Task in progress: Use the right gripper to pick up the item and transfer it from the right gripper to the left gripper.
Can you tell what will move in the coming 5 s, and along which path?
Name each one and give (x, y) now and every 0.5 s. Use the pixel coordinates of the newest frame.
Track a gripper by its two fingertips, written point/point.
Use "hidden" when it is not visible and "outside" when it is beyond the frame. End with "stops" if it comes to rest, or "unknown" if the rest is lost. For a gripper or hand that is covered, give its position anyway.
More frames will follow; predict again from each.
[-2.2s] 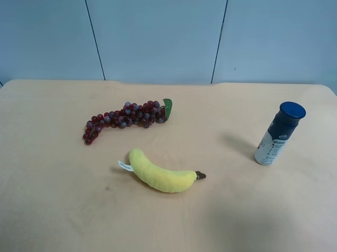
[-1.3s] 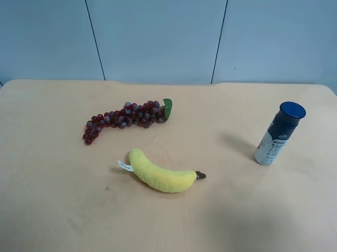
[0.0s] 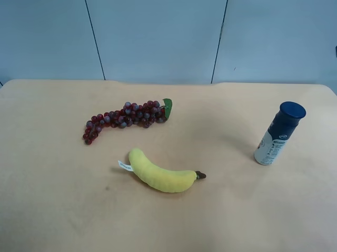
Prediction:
blue and white bottle: (279, 134) (279, 134) (279, 134) (279, 134) (279, 134) (279, 134) (261, 125) (238, 114) (210, 102) (157, 92) (121, 93)
right gripper: outside outside (271, 109)/(320, 107) (270, 116)/(314, 113) (268, 124)/(306, 122) (270, 131)/(298, 129) (254, 121)/(277, 121) (231, 110)/(252, 110) (205, 98)/(222, 100) (155, 90)/(166, 90) (120, 89)/(129, 86)

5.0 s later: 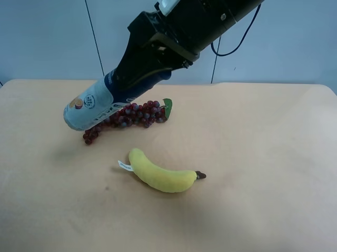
blue and white bottle: (118, 93) (107, 103) (98, 114) (98, 115) (96, 114) (97, 113) stops
left gripper: outside outside (62, 169)/(47, 111) (100, 162)/(83, 102) (109, 155)/(93, 106) (105, 146)/(93, 115) stops
right gripper: (117, 89)/(126, 86) (106, 99)/(114, 93) (100, 109)/(106, 100) (97, 109)/(104, 99) (94, 108)/(101, 99) (99, 114)/(105, 96) (113, 125)/(117, 93) (158, 112)/(165, 76) (246, 104)/(261, 59) outside outside

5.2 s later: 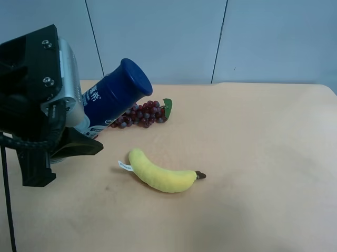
blue and white bottle: (98, 111) (98, 111) (98, 111) (80, 95) (57, 84) (22, 81) (8, 92) (18, 107) (25, 118) (29, 126) (33, 131)
left gripper: (104, 146)/(92, 116) (104, 146)/(92, 116) (104, 146)/(92, 116) (93, 129)/(76, 103) (75, 113)/(55, 92) (38, 104)/(20, 89) (23, 112)/(7, 100) (30, 124)/(15, 113) (36, 133)/(21, 123) (41, 140)/(26, 131) (34, 133)/(17, 123)

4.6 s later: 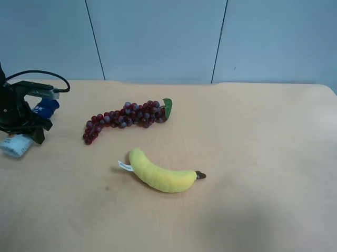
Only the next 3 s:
blue and white bottle: (31, 129) (33, 132) (36, 134) stops
left gripper: (42, 142)/(27, 133) (31, 130)/(13, 119) (20, 118)/(0, 105) outside outside outside outside

